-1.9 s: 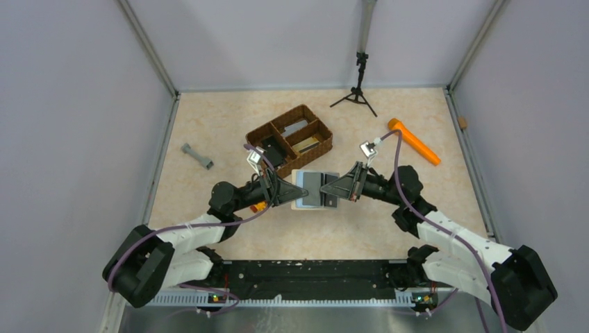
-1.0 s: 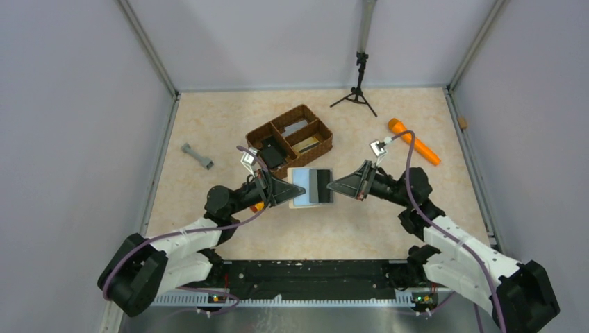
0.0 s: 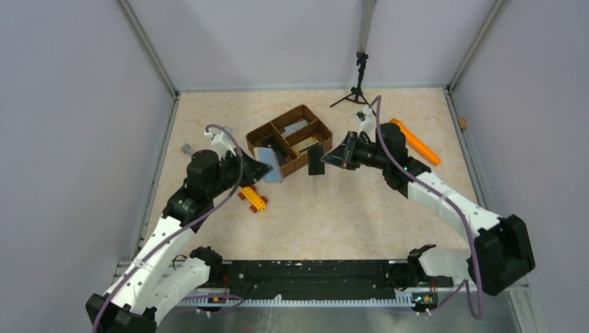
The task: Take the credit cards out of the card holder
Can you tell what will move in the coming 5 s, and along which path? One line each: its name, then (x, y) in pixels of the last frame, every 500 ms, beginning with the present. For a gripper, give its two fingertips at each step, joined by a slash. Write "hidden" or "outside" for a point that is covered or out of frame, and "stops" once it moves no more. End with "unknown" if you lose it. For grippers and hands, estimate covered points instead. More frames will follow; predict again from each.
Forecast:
beige card holder with blue sleeves: (269, 165) (238, 158) (231, 156) (230, 156) (256, 160) (284, 161) (298, 162) (306, 165) (311, 169) (314, 176) (315, 177)
black credit card: (316, 159) (291, 140) (282, 140) (276, 146) hidden hidden hidden (274, 151) stops
dark gray credit card: hidden hidden hidden hidden hidden (299, 159) (315, 161) (323, 163) (326, 167) (325, 173) (325, 174)
robot's left gripper: (270, 166)/(270, 166) (239, 156)/(239, 156) (229, 157)/(229, 157) (230, 157)/(230, 157) (258, 164)/(258, 164) (280, 161)/(280, 161) (291, 165)/(291, 165) (295, 167)/(295, 167) (287, 167)/(294, 167) (293, 175)/(299, 175) (312, 176)/(315, 176)
robot's right gripper: (322, 158)/(322, 158) (294, 134)/(294, 134) (275, 143)/(275, 143) (267, 148)/(277, 146) (293, 145)/(311, 143) (315, 159)/(324, 164) (321, 160)/(319, 166) (326, 162)/(325, 163) (327, 169)/(327, 170) (328, 175)/(329, 175) (323, 172)/(324, 173)

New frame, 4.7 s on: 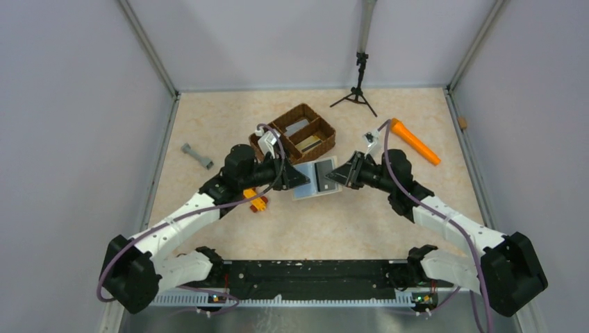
beige card holder with blue sleeves: (316, 178) (314, 176) (312, 175) (313, 176) (315, 180) (317, 195) (319, 210) (325, 211) (325, 211) (321, 211) (319, 211)
robot's left gripper: (305, 179)/(309, 179) (314, 174)/(316, 174) (315, 173)/(315, 173) (316, 173)/(317, 173) (316, 174)/(316, 174) (316, 176)/(316, 176) (309, 196)/(309, 196) (291, 205)/(303, 204) (293, 214)/(297, 214) (305, 200)/(305, 200) (313, 204)/(313, 204)
robot's right gripper: (326, 175)/(327, 175) (322, 172)/(323, 172) (323, 169)/(324, 170) (324, 169)/(324, 169) (322, 175)/(323, 176) (325, 182)/(325, 182) (332, 198)/(332, 198) (333, 207)/(347, 208) (337, 209)/(345, 209) (326, 208)/(345, 208) (321, 210)/(339, 211)

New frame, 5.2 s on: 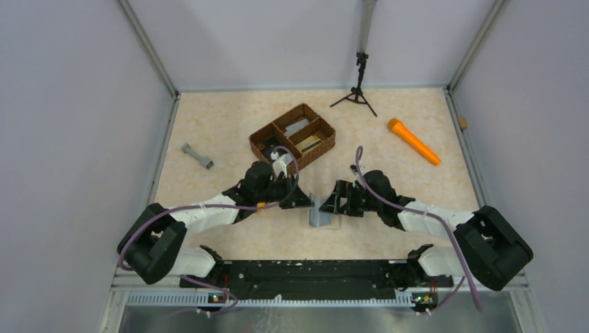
beige card holder with blue sleeves: (323, 213) (322, 213) (322, 213) (322, 213) (322, 213) (322, 214) (321, 214) (319, 214) (309, 211) (307, 209) (304, 207)
robot's left gripper: (314, 204)/(314, 204) (314, 205)/(314, 205) (315, 206)/(315, 206) (316, 210)/(316, 210) (315, 213)/(315, 213) (320, 213)/(320, 213) (322, 213)/(322, 213) (320, 213)/(320, 213) (315, 214)/(315, 214) (293, 204)/(312, 203) (285, 210)/(309, 216)

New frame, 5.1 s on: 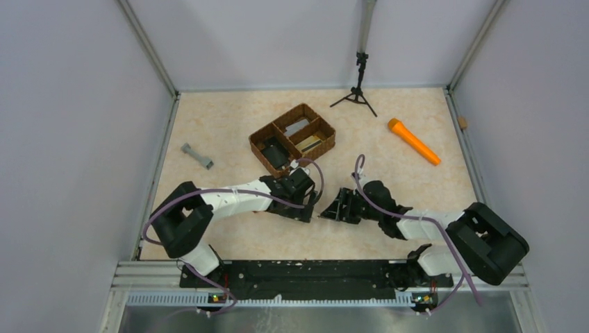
beige card holder with blue sleeves: (304, 207) (299, 202) (301, 201) (303, 201) (302, 201) (303, 201) (302, 208) (301, 211) (304, 203) (307, 195) (309, 190)
dark gray credit card: hidden hidden hidden hidden hidden hidden hidden (306, 211) (310, 202) (314, 194) (317, 189)
robot's left gripper: (283, 213)/(307, 219) (285, 211)/(302, 214) (293, 208)/(314, 209) (293, 204)/(312, 206) (293, 205)/(307, 207) (294, 205)/(305, 205) (297, 212)/(302, 212) (298, 213)/(301, 212) (300, 203)/(301, 202) (302, 193)/(302, 193) (306, 192)/(306, 192)
robot's right gripper: (321, 214)/(332, 216) (322, 214)/(332, 216) (322, 214)/(332, 216) (322, 214)/(332, 215) (323, 213)/(332, 214) (323, 213)/(332, 215) (320, 212)/(335, 215) (319, 213)/(329, 218) (317, 211)/(326, 217) (319, 198)/(323, 201) (320, 194)/(321, 196)

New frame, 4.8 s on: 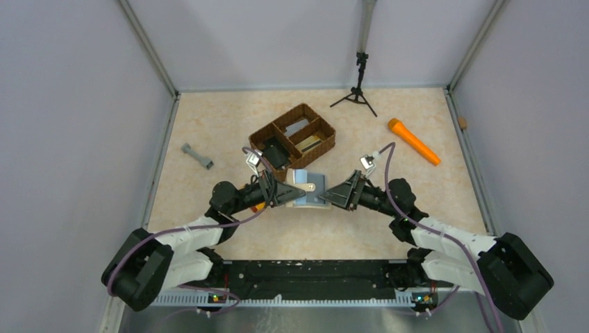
robot's left gripper: (305, 191)/(305, 191) (306, 196)/(307, 194) (299, 196)/(310, 195) (307, 197)/(321, 197) (312, 195)/(317, 195) (309, 197)/(314, 196) (310, 197)/(314, 197) (307, 195)/(316, 195) (296, 200)/(306, 199) (306, 203)/(315, 203) (311, 193)/(326, 194)

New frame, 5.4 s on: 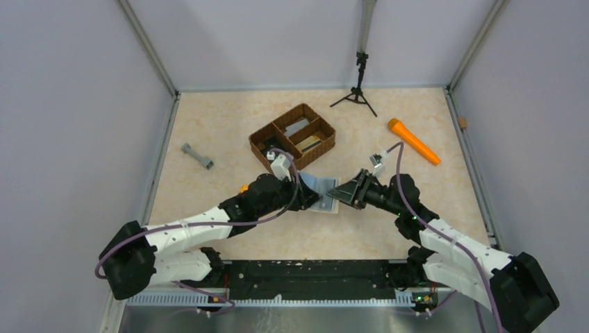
beige card holder with blue sleeves: (316, 192) (310, 195) (310, 195) (313, 196) (315, 203) (317, 211) (320, 214) stops
dark gray credit card: (325, 194) (320, 197) (320, 197) (324, 199) (326, 205) (328, 212) stops
robot's left gripper: (314, 196)/(321, 196) (307, 199)/(314, 198) (310, 197)/(315, 196) (297, 196)/(307, 194) (288, 201)/(291, 201) (293, 209)/(299, 209) (307, 212)/(324, 215) (315, 207)/(334, 214) (322, 213)/(333, 217) (323, 216)/(327, 217) (316, 216)/(322, 216)
robot's right gripper: (327, 191)/(330, 194) (328, 190)/(331, 193) (324, 196)/(328, 200) (327, 200)/(327, 201) (330, 205)/(330, 205) (332, 215)/(332, 215) (331, 213)/(337, 216) (339, 215)/(340, 215) (341, 216)/(341, 216) (335, 213)/(341, 216) (332, 218)/(333, 218)

